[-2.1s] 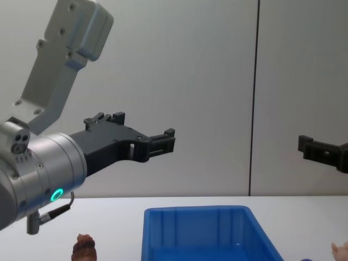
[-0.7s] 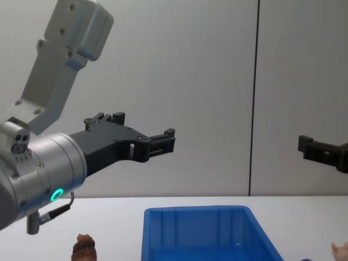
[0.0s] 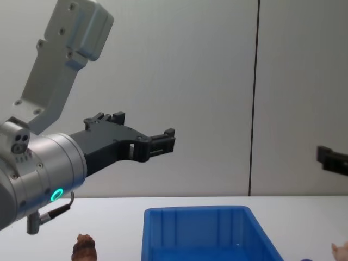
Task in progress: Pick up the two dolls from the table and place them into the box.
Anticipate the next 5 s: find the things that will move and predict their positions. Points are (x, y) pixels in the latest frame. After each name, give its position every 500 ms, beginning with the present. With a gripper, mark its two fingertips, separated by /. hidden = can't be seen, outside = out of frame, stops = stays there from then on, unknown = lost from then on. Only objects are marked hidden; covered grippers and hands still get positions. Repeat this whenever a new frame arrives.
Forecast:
pink toy pig: (343, 254) (343, 254) (343, 254) (343, 254) (343, 254) (342, 254) (339, 255) (323, 228) (304, 195) (266, 211) (222, 240)
right gripper: (321, 154)/(347, 147) outside outside outside outside outside outside outside (289, 193)/(306, 186) (246, 181)/(268, 174) (193, 167)/(222, 160)

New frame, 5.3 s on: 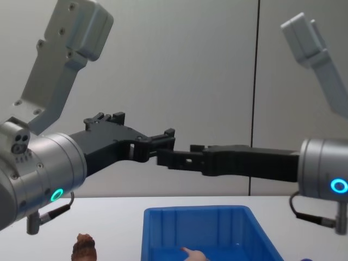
right gripper: (160, 158)/(194, 151) (169, 162)/(204, 154) (224, 158)/(259, 148) (289, 148)/(325, 138) (335, 182)/(347, 171) (332, 233)/(347, 221) (323, 260)/(347, 249) (313, 260)/(341, 257) (303, 260)/(329, 260) (296, 260)/(322, 260) outside

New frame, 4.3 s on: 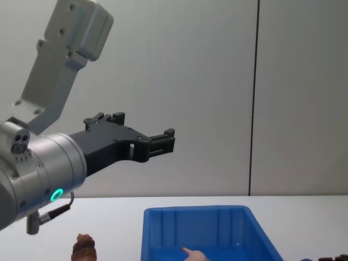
round blue toy: (306, 260) (306, 260) (306, 260) (307, 259) (308, 258) (298, 225) (270, 169) (252, 155) (244, 174) (238, 200) (235, 248)
right gripper: (296, 260)/(322, 260) outside outside outside (294, 260)/(309, 260) (283, 231)/(298, 224) (257, 174)/(271, 167) (238, 159)/(253, 152) (230, 179)/(245, 171) (224, 204)/(238, 196) (216, 215)/(236, 198)

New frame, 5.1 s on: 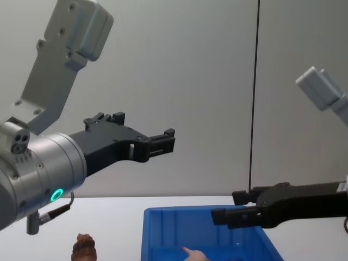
left gripper: (120, 117)/(171, 134) (120, 117)/(171, 134) (120, 117)/(171, 134) (100, 143)/(152, 161) (80, 169)/(133, 187) (60, 195)/(115, 214) (61, 232)/(113, 243) (64, 257)/(113, 260) (70, 260)/(118, 260) (75, 259)/(122, 260) (79, 260)/(124, 260)
right gripper: (215, 216)/(235, 198) (220, 207)/(246, 188) (252, 177)/(281, 162) outside outside outside outside outside outside outside outside

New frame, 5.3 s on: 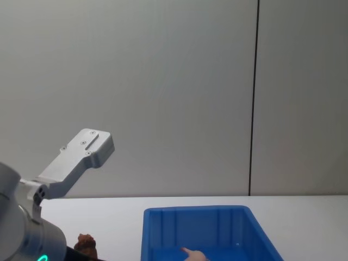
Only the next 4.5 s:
pink toy pig: (196, 257) (196, 257) (196, 257) (196, 257) (196, 257) (196, 257) (192, 257) (175, 257) stops
brown toy lion: (85, 252) (92, 252) (100, 252) (101, 229) (118, 180) (153, 157) (187, 187) (219, 256) (224, 255) (229, 255)
left gripper: (80, 260)/(125, 260) (89, 260)/(117, 260) (97, 260)/(111, 260) (99, 238)/(114, 244) (117, 186)/(131, 192) (153, 163)/(166, 167) (181, 183)/(198, 184) (182, 202)/(216, 198) (171, 180)/(209, 176) (163, 162)/(203, 159)

